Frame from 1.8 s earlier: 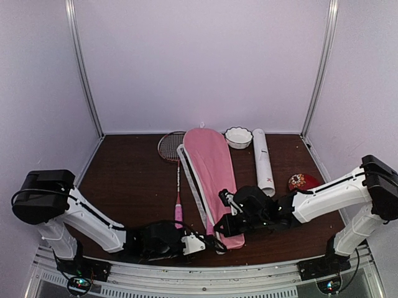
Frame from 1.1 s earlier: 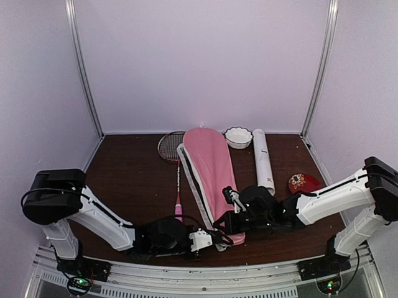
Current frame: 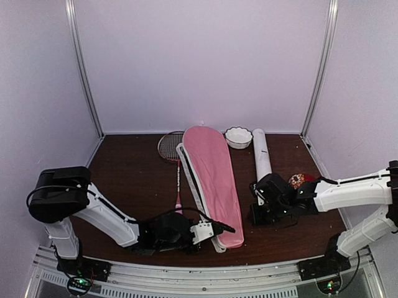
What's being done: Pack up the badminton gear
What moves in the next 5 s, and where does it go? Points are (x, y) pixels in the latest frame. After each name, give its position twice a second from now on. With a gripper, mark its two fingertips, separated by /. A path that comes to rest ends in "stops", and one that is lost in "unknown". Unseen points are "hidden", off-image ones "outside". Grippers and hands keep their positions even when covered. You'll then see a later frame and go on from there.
pink-handled badminton racket: (176, 184) (176, 184) (176, 184) (176, 184) (176, 184) (176, 184) (177, 184) (176, 183) (159, 187) (147, 189) (143, 190)
robot's left gripper: (213, 231)/(214, 235) (208, 232)/(210, 235) (217, 227)/(218, 230) (221, 231)/(222, 233) (219, 224)/(221, 233) (178, 191)/(189, 199) (172, 179)/(181, 180) (175, 182)/(179, 182) (156, 186)/(157, 186) (144, 188)/(145, 188) (140, 191)/(141, 191)
robot's right gripper: (246, 219)/(248, 219) (246, 226)/(246, 226) (240, 227)/(240, 227) (233, 229)/(233, 229) (238, 230)/(238, 230) (243, 205)/(248, 204) (241, 199)/(245, 198) (237, 198)/(241, 196) (208, 186)/(217, 183) (192, 191)/(200, 188) (201, 195)/(208, 191)

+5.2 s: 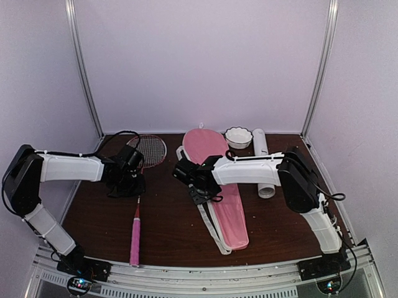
pink racket bag: (212, 186) (213, 187) (211, 187) (210, 188) (210, 188) (210, 187) (208, 186) (209, 186) (209, 184) (207, 182) (202, 185)
pink-handled badminton racket: (142, 190) (139, 197) (139, 196) (139, 198) (139, 198) (143, 187) (148, 186) (145, 191) (137, 207) (144, 216) (157, 215)
robot's left gripper: (139, 192)/(140, 191) (136, 198)/(137, 198) (137, 197)/(138, 197) (138, 200)/(139, 200) (136, 203)/(137, 203) (141, 195)/(142, 195) (147, 195)/(147, 195) (144, 196)/(145, 196) (135, 202)/(136, 202) (142, 222)/(143, 222) (158, 219)/(159, 219)
robot's right gripper: (204, 195)/(208, 193) (205, 192)/(206, 192) (200, 190)/(205, 188) (203, 190)/(209, 188) (206, 190)/(207, 190) (208, 183)/(209, 183) (206, 178)/(206, 178) (207, 178)/(207, 178) (208, 176)/(209, 176) (206, 172)/(206, 172) (198, 176)/(198, 176)

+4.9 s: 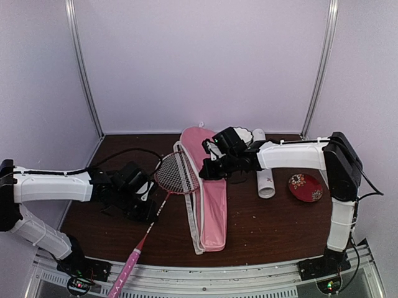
pink racket bag: (203, 184) (196, 189) stops
pink-handled badminton racket: (155, 216) (168, 212) (171, 206) (174, 199) (177, 193) stops
robot's left gripper: (156, 220)/(157, 220) (169, 218)/(170, 218) (179, 204)/(179, 203) (169, 195)/(170, 195) (177, 190)/(180, 189) (162, 197)/(174, 201) (142, 203)/(155, 211) (141, 202)/(154, 210) (140, 202)/(153, 210) (140, 203)/(153, 211) (151, 218)/(161, 230)
robot's right gripper: (200, 175)/(200, 175) (189, 181)/(190, 181) (186, 196)/(187, 196) (191, 195)/(191, 195) (196, 190)/(201, 188) (210, 200)/(217, 197) (200, 218)/(207, 214) (200, 220)/(205, 217) (198, 223)/(204, 219) (203, 222)/(204, 222) (206, 212)/(207, 212)

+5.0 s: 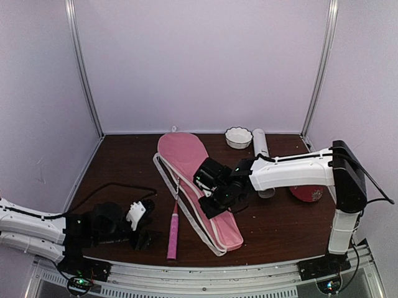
pink racket bag: (197, 188) (197, 184) (197, 184) (198, 182) (196, 183) (195, 182) (195, 180) (194, 180) (194, 180) stops
pink-handled badminton racket: (177, 192) (179, 188) (180, 188) (187, 181) (191, 181) (191, 180) (191, 179) (191, 179) hidden hidden hidden
robot's left gripper: (152, 220)/(162, 233) (167, 239)/(172, 255) (170, 245)/(173, 254) (189, 235)/(191, 242) (203, 233)/(205, 240) (207, 233)/(209, 239) (204, 226)/(206, 231) (203, 227)/(207, 237) (207, 228)/(210, 235) (209, 229)/(211, 234) (212, 226)/(214, 231)
robot's right gripper: (207, 211)/(207, 211) (208, 207)/(208, 207) (207, 208)/(207, 208) (201, 206)/(201, 206) (197, 208)/(197, 208) (197, 208)/(197, 208) (204, 204)/(208, 203) (228, 206)/(233, 205) (230, 214)/(232, 213) (226, 215)/(227, 215) (222, 217)/(222, 217)

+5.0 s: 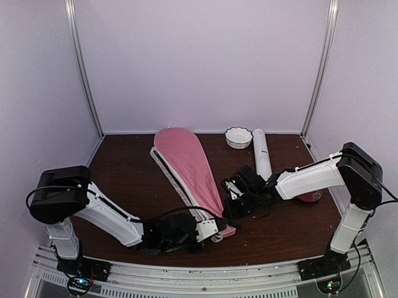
robot's left gripper: (212, 226)/(214, 231) (201, 229)/(204, 235) (198, 231)/(199, 234) (205, 227)/(206, 229) (203, 227)/(204, 232) (205, 229)/(206, 233) (208, 228)/(210, 234) (182, 207)/(188, 217) (142, 184)/(152, 184) (135, 183)/(145, 182) (131, 178)/(141, 177)
robot's right gripper: (222, 217)/(222, 217) (227, 212)/(230, 211) (231, 219)/(232, 219) (222, 222)/(222, 222) (223, 225)/(224, 225) (226, 225)/(226, 225) (226, 225)/(226, 225) (228, 205)/(231, 204) (189, 199)/(193, 197) (182, 199)/(188, 196) (189, 205)/(190, 204)

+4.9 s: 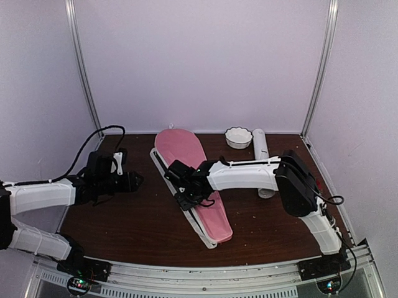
pink racket bag: (190, 184) (198, 196) (201, 199) (202, 200) (203, 201) (203, 201) (200, 200) (197, 198) (196, 196) (195, 196) (191, 193)
robot's left gripper: (132, 179)/(142, 179) (134, 175)/(143, 174) (151, 171)/(156, 171) (155, 173)/(158, 173) (157, 172)/(159, 172) (159, 173)/(159, 173) (166, 186)/(166, 186) (166, 187)/(166, 187) (168, 183)/(168, 183) (168, 182)/(168, 182) (173, 191)/(173, 191)
robot's right gripper: (188, 203)/(190, 202) (202, 221)/(202, 220) (206, 226)/(206, 225) (207, 227)/(207, 226) (208, 227)/(208, 227) (208, 227)/(208, 227) (203, 224)/(203, 224) (202, 217)/(208, 213) (237, 249)/(244, 242) (248, 263)/(253, 258) (228, 258)/(232, 254)

